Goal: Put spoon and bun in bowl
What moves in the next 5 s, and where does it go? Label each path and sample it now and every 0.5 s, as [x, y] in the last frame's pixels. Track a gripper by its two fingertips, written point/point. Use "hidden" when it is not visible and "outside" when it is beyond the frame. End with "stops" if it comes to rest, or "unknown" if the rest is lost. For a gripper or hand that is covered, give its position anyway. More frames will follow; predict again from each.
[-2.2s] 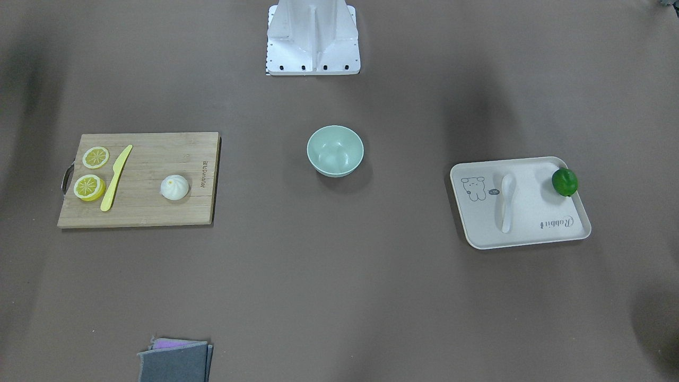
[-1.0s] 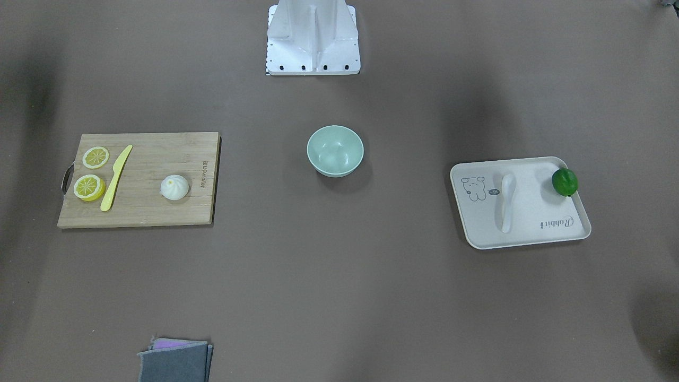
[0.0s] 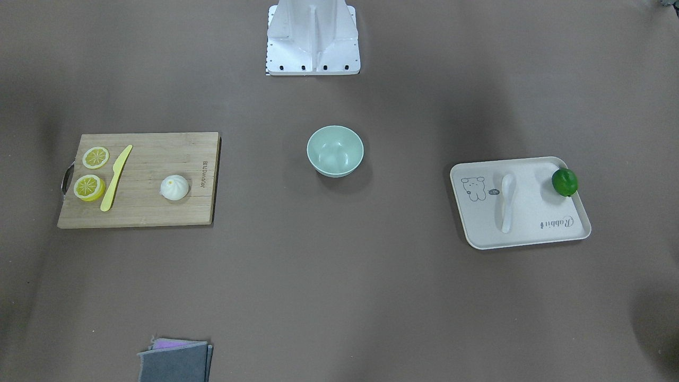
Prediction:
white spoon: [507, 202] [507, 202] [507, 202] [507, 202] [507, 202] [507, 202] [508, 205] [508, 209] [500, 206] [474, 195] [404, 170]
robot's left gripper: outside [658, 186]/[613, 167] [585, 204]/[545, 190] [553, 211]/[517, 200] [531, 214]/[503, 206] [520, 217]/[497, 209] [516, 217]/[499, 211] [515, 217]/[501, 212] [506, 213]/[500, 211] [483, 199]/[477, 196] [396, 167]/[390, 165]
robot's right gripper: outside [34, 153]/outside [108, 158]/[62, 162] [117, 156]/[72, 159] stops

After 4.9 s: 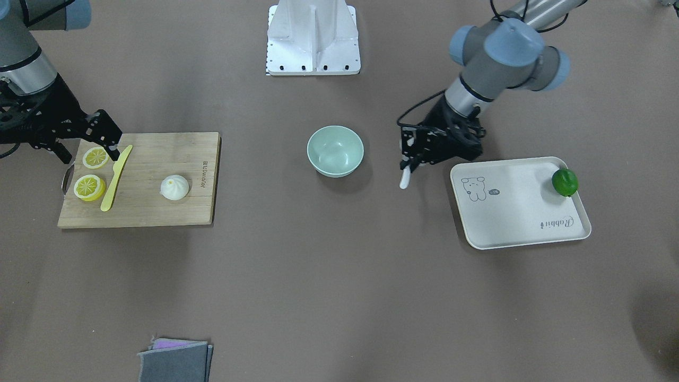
white spoon: [407, 171] [378, 167] [349, 162] [335, 162] stops
white bun: [174, 188] [174, 188] [174, 188] [174, 188] [174, 188] [174, 188] [174, 188] [176, 187] [178, 186] [192, 182] [254, 163]
robot's left gripper: [408, 171]/[402, 169] [341, 151]/[335, 149] [335, 156]/[329, 154] [336, 163]/[330, 161] [355, 170]/[326, 161] [442, 197]/[406, 183] [539, 210]/[500, 194] [555, 210]/[516, 195] stops
robot's right gripper: [116, 158]/[71, 161] [116, 158]/[71, 161] [116, 158]/[71, 161] [116, 158]/[71, 161] [117, 158]/[72, 160] [137, 163]/[94, 162] [168, 174]/[127, 172] [183, 187]/[147, 185] [185, 191]/[161, 190] [185, 185]/[177, 184] [245, 162]/[239, 161]

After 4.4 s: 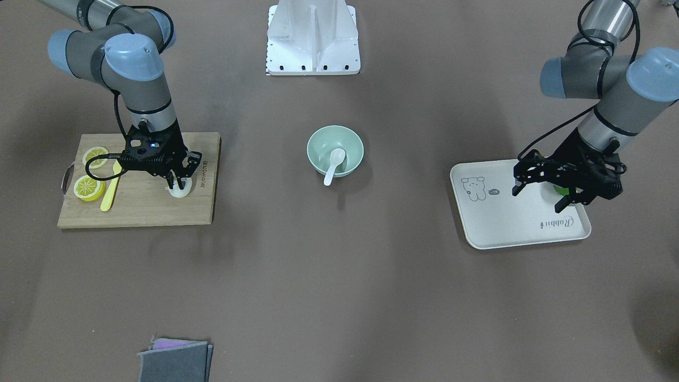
white bun: [179, 186] [242, 167] [301, 150] [330, 150] stops
robot's left gripper: [554, 210]/[515, 194] [553, 210]/[514, 195] [553, 210]/[514, 195] [553, 211]/[514, 195] [552, 211]/[513, 195] [571, 206]/[532, 191] outside/[636, 174] outside outside outside outside
robot's right gripper: [181, 188]/[174, 187] [229, 168]/[221, 167] [302, 150]/[298, 149] [332, 140]/[325, 138] [347, 138]/[316, 132] [277, 154]/[233, 151] [107, 156]/[53, 161] outside outside outside outside

